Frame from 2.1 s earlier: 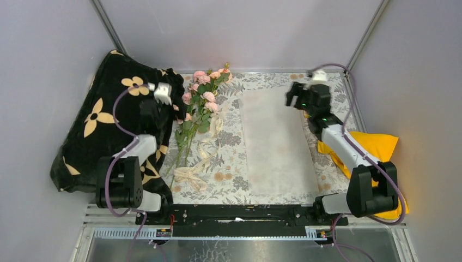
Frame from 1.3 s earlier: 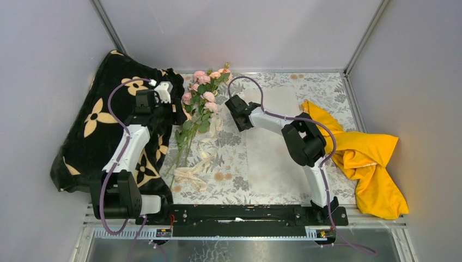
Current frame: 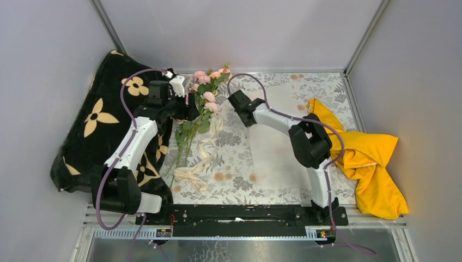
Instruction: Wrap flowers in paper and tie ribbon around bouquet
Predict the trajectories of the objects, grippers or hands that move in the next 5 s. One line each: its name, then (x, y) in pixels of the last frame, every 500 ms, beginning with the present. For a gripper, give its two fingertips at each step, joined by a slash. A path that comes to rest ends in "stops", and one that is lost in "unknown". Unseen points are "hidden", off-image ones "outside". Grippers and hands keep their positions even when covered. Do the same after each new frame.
white wrapping paper: (278, 138) (249, 125) (276, 130) (291, 133) (288, 130) (263, 109) (257, 106) (265, 118) (276, 129) (277, 133) (276, 133)
robot's left gripper: (186, 111)/(199, 113) (193, 113)/(206, 115) (220, 135)/(235, 137) (243, 131)/(257, 131) (260, 133)/(260, 133) (226, 83)/(226, 83) (228, 85)/(228, 85) (235, 87)/(235, 87) (227, 76)/(240, 86) (186, 109)/(194, 114) (189, 138)/(191, 140)
robot's right gripper: (254, 121)/(254, 121) (249, 89)/(249, 89) (283, 112)/(283, 112) (284, 103)/(284, 103) (285, 103)/(285, 103) (294, 100)/(294, 100) (312, 114)/(330, 122) (293, 110)/(306, 111) (277, 136)/(286, 137) (271, 132)/(280, 132) (268, 133)/(276, 133)

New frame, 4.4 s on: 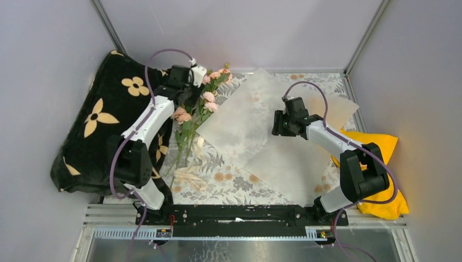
pale pink flower stem: (198, 124) (194, 119) (190, 114) (188, 89) (200, 88) (239, 97) (276, 107) (274, 112) stops
peach flower stem: (178, 138) (178, 138) (178, 138) (178, 138) (178, 138) (178, 138) (178, 137) (174, 128) (180, 108) (212, 95) (252, 94)
robot's left gripper: (188, 95)/(197, 100) (188, 138)/(191, 140) (185, 133)/(185, 133) (188, 99)/(188, 99) (209, 104)/(209, 104) (180, 112)/(195, 112) (175, 133)/(184, 134) (176, 134)/(176, 134) (177, 98)/(177, 98) (208, 93)/(208, 93) (189, 101)/(200, 100)
robot's right gripper: (272, 132)/(281, 133) (268, 133)/(276, 133) (268, 135)/(277, 134) (230, 122)/(243, 118) (197, 119)/(205, 117) (253, 116)/(253, 116) (278, 127)/(283, 127) (279, 122)/(286, 122) (247, 122)/(262, 116) (195, 119)/(204, 115) (231, 113)/(231, 113)

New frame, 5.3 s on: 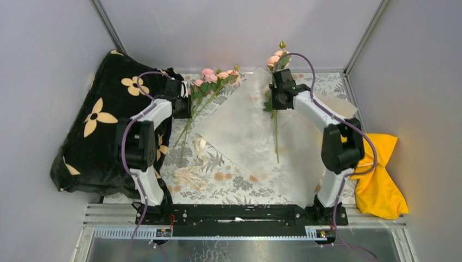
peach flower stem: (278, 93) (277, 99) (276, 106) (275, 110) (275, 110) (275, 110) (274, 110) (264, 110) stops
pink flower stem: (193, 112) (198, 104) (204, 96) (215, 92) (236, 93) (264, 97) (266, 112) (259, 117) stops
pink flower stem with bud: (199, 101) (199, 101) (199, 101) (199, 101) (199, 101) (199, 101) (199, 101) (199, 101) (199, 98) (192, 67) (217, 75)
robot's left gripper: (185, 116)/(191, 116) (188, 118)/(188, 118) (180, 94)/(180, 94) (210, 98)/(210, 98) (202, 100)/(215, 98) (191, 112)/(199, 114) (192, 104)/(199, 106) (190, 100)/(197, 101) (195, 103)/(195, 103) (183, 80)/(183, 80) (216, 84)/(216, 84)
robot's right gripper: (274, 108)/(275, 108) (275, 120)/(282, 119) (247, 120)/(264, 115) (199, 115)/(209, 114) (224, 117)/(224, 117) (278, 116)/(278, 116) (275, 122)/(284, 120) (273, 118)/(284, 116) (273, 123)/(284, 121) (260, 117)/(271, 114) (208, 105)/(219, 99)

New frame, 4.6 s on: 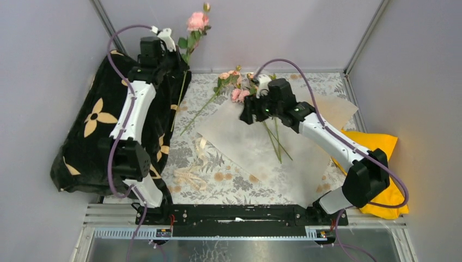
pink flower stem with bud: (190, 58) (226, 81) (230, 76) (263, 106) (270, 111) stops
peach flower stem with bud: (215, 94) (215, 94) (215, 94) (215, 94) (214, 92) (202, 89) (220, 86) (240, 91) (257, 101) (272, 113) (270, 117)
robot's left gripper: (187, 67)/(187, 67) (222, 88)/(222, 88) (213, 88)/(223, 88) (196, 101)/(209, 107) (197, 101)/(203, 105) (197, 103)/(197, 103) (213, 99)/(213, 99) (231, 116)/(231, 116) (206, 113)/(222, 115) (202, 127)/(218, 123) (215, 126)/(218, 125)
robot's right gripper: (240, 117)/(252, 112) (205, 102)/(215, 99) (219, 105)/(219, 105) (273, 116)/(277, 115) (275, 120)/(283, 118) (265, 113)/(280, 112) (232, 92)/(244, 97) (228, 94)/(229, 95) (267, 94)/(267, 93) (272, 113)/(289, 109) (272, 132)/(290, 130)

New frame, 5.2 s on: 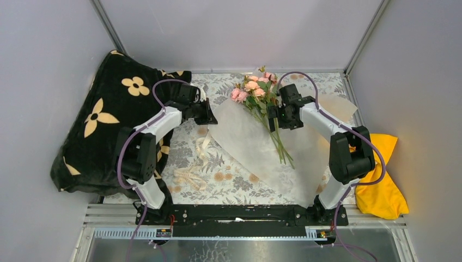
white wrapping paper: (279, 133) (251, 141) (253, 142) (252, 141) (250, 141) (250, 141) (250, 141) (250, 141) (250, 137) (250, 133) (249, 133)
pale pink flower stem: (274, 113) (250, 114) stops
peach flower stem: (264, 113) (239, 116) stops
pink flower stem: (259, 117) (232, 118) stops
pink flower stem with bud: (270, 111) (246, 113) stops
peach flower stem with bud: (269, 119) (242, 121) stops
robot's left gripper: (217, 122)/(217, 122) (192, 106)/(192, 106) (184, 105)/(196, 106) (227, 165)/(225, 185) (233, 177)/(224, 194) (230, 179)/(230, 181) (238, 186)/(232, 198) (240, 191)/(235, 199) (236, 188)/(236, 188) (236, 166)/(236, 166) (234, 163)/(234, 163)
robot's right gripper: (272, 131)/(290, 128) (260, 130)/(277, 126) (263, 152)/(280, 147) (256, 159)/(271, 157) (253, 158)/(268, 156) (252, 158)/(267, 157) (253, 159)/(267, 157) (252, 159)/(267, 157) (253, 160)/(267, 157) (255, 143)/(270, 140) (255, 148)/(268, 144)

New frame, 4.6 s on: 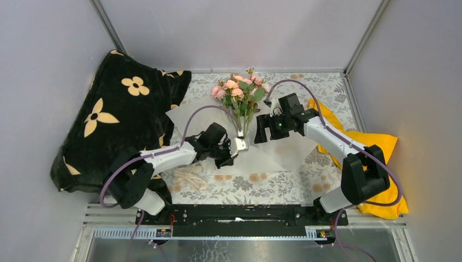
white wrapping paper: (250, 133) (249, 133) (249, 132) (248, 130) (248, 129) (248, 129) (248, 129) (248, 129) (246, 128) (243, 126) (230, 121)
robot's left gripper: (234, 165)/(234, 165) (233, 163)/(233, 163) (232, 161)/(232, 161) (224, 148)/(228, 154) (235, 158)/(237, 162) (232, 157)/(235, 160) (232, 157)/(235, 161) (232, 158)/(235, 161) (236, 152)/(240, 158) (243, 144)/(248, 148) (242, 143)/(247, 146)
robot's right gripper: (255, 142)/(270, 138) (255, 154)/(267, 150) (257, 164)/(261, 163) (260, 156)/(260, 156) (262, 156)/(262, 156) (271, 150)/(281, 150) (270, 171)/(286, 175) (271, 157)/(284, 163) (281, 159)/(281, 159) (278, 153)/(278, 153) (254, 145)/(254, 145)

